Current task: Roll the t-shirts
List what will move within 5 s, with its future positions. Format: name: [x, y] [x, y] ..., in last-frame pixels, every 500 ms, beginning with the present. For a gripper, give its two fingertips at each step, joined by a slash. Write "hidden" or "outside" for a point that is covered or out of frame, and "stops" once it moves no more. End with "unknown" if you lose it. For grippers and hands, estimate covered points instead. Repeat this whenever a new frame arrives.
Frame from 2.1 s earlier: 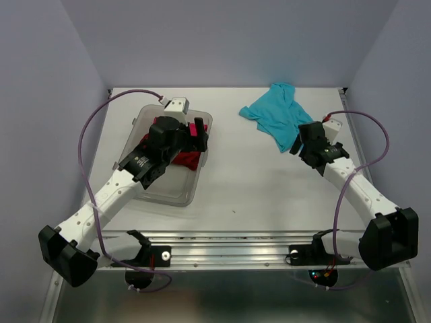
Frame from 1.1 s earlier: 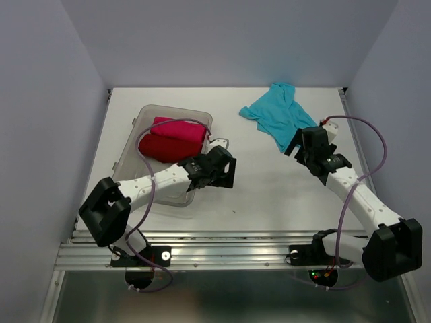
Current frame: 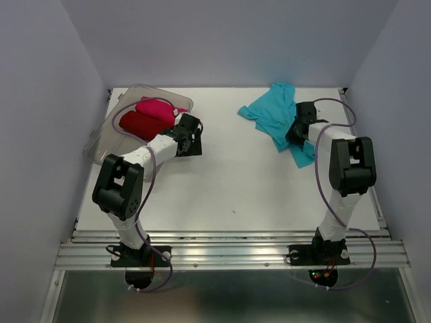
turquoise t-shirt: [280, 121] [269, 145] [267, 156] [267, 156] [267, 156] [268, 155] [261, 141] [262, 108] [269, 116] [277, 134] [283, 149]
robot's left gripper: [173, 154]/[194, 152] [171, 150]/[192, 149] [219, 144]/[239, 146] [229, 157]/[248, 159] [225, 151]/[243, 151] [234, 151]/[234, 151] [220, 122]/[220, 122] [192, 59]/[192, 59] [172, 44]/[172, 44] [198, 83]/[198, 83] [207, 118]/[223, 118]
robot's right gripper: [288, 141]/[288, 141] [266, 164]/[266, 164] [273, 171]/[289, 180] [278, 186]/[294, 197] [280, 192]/[295, 204] [287, 201]/[288, 201] [307, 143]/[307, 143] [340, 76]/[340, 76] [376, 65]/[376, 65] [360, 63]/[360, 63] [299, 97]/[318, 103]

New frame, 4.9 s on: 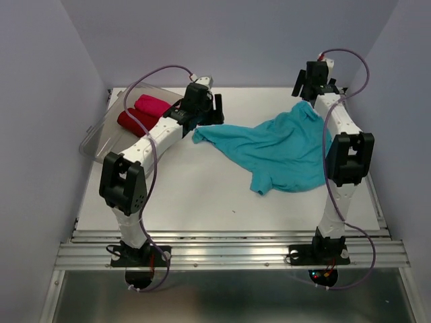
turquoise t-shirt: [283, 149] [283, 149] [283, 148] [282, 147] [281, 145] [276, 135] [258, 98] [253, 140] stops
robot's left gripper: [206, 118]/[223, 118] [201, 123]/[217, 121] [198, 133]/[217, 131] [197, 136]/[213, 135] [204, 132]/[204, 132] [209, 105]/[209, 105] [204, 71]/[204, 71] [181, 160]/[200, 157] [180, 175]/[196, 167] [181, 183]/[194, 175] [193, 174]/[193, 174]
robot's right gripper: [302, 93]/[321, 98] [283, 135]/[302, 142] [263, 176]/[281, 184] [260, 184]/[268, 188] [273, 183]/[273, 183] [309, 127]/[309, 127] [336, 80]/[336, 80] [310, 166]/[322, 174] [306, 161]/[317, 170] [303, 162]/[316, 172] [297, 166]/[315, 179]

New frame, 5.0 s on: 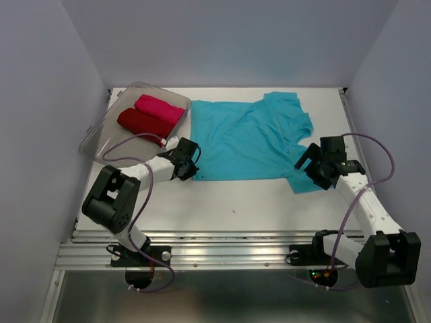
turquoise t-shirt: [253, 142] [246, 143] [245, 143] [245, 143] [244, 139] [260, 114] [293, 108] [301, 157] [274, 181] [271, 168] [270, 120]
robot's left gripper: [192, 173]/[192, 173] [174, 163]/[174, 163] [174, 166]/[174, 166] [174, 163]/[174, 163] [178, 157]/[178, 157] [180, 95]/[180, 95] [171, 74]/[171, 74] [180, 95]/[180, 95] [199, 139]/[199, 139] [197, 125]/[197, 125] [188, 82]/[188, 82]
robot's right gripper: [297, 167]/[314, 181] [301, 178]/[317, 193] [299, 185]/[310, 197] [300, 181]/[301, 183] [308, 161]/[308, 161] [348, 88]/[348, 88] outside outside [332, 111]/[332, 111] [318, 98]/[318, 98] [352, 48]/[352, 48]

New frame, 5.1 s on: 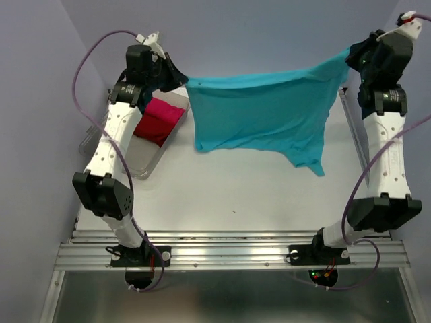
turquoise t-shirt: [269, 113] [289, 105] [280, 138] [284, 144] [297, 135] [293, 163] [272, 170] [265, 157] [266, 156] [267, 157] [268, 159]
robot's left gripper: [187, 79]/[187, 79] [173, 60]/[173, 60] [195, 112]/[195, 112] [177, 67]/[177, 67] [157, 65]/[157, 65] [185, 127]/[185, 127] [192, 143]/[192, 143] [184, 131]/[184, 131] [186, 133]/[186, 133] [189, 141]/[189, 141] [191, 146]/[191, 146]
robot's right gripper: [356, 45]/[356, 45] [406, 38]/[406, 38] [359, 88]/[359, 88] [417, 51]/[417, 51] outside [394, 64]/[394, 64] [314, 107]/[314, 107] [301, 84]/[301, 84] [301, 104]/[301, 104] [306, 108]/[306, 108] [316, 106]/[316, 106]

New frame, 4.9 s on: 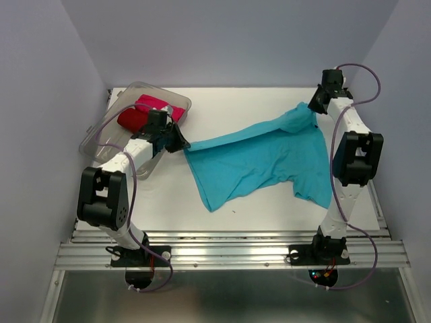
robot's left gripper: [190, 145]/[190, 145] [193, 148]/[193, 148] [192, 148]/[192, 148] [192, 154]/[192, 154] [195, 161]/[195, 161] [184, 166]/[200, 161] [192, 152]/[208, 148] stops
robot's right gripper: [314, 109]/[314, 109] [317, 107]/[317, 107] [315, 125]/[315, 125] [317, 125]/[317, 125] [317, 127]/[317, 127] [316, 141]/[328, 147] [305, 147]/[313, 153] [301, 150]/[306, 154] [304, 147]/[304, 147] [306, 142]/[306, 142] [310, 144]/[317, 149]

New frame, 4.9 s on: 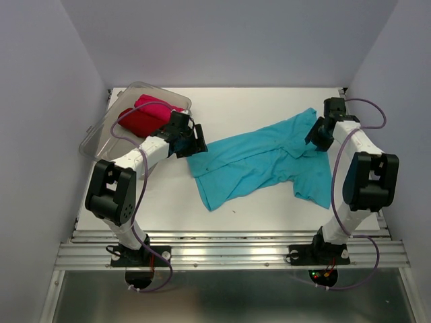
robot's right gripper: [308, 144]/[317, 149] [315, 153]/[320, 156] [316, 154]/[320, 157] [317, 154]/[318, 155] [322, 151]/[322, 151] [328, 151]/[328, 151] [328, 158]/[328, 158] [328, 159]/[328, 159] [327, 155]/[332, 159] [319, 119]/[325, 123] [320, 128]/[320, 128]

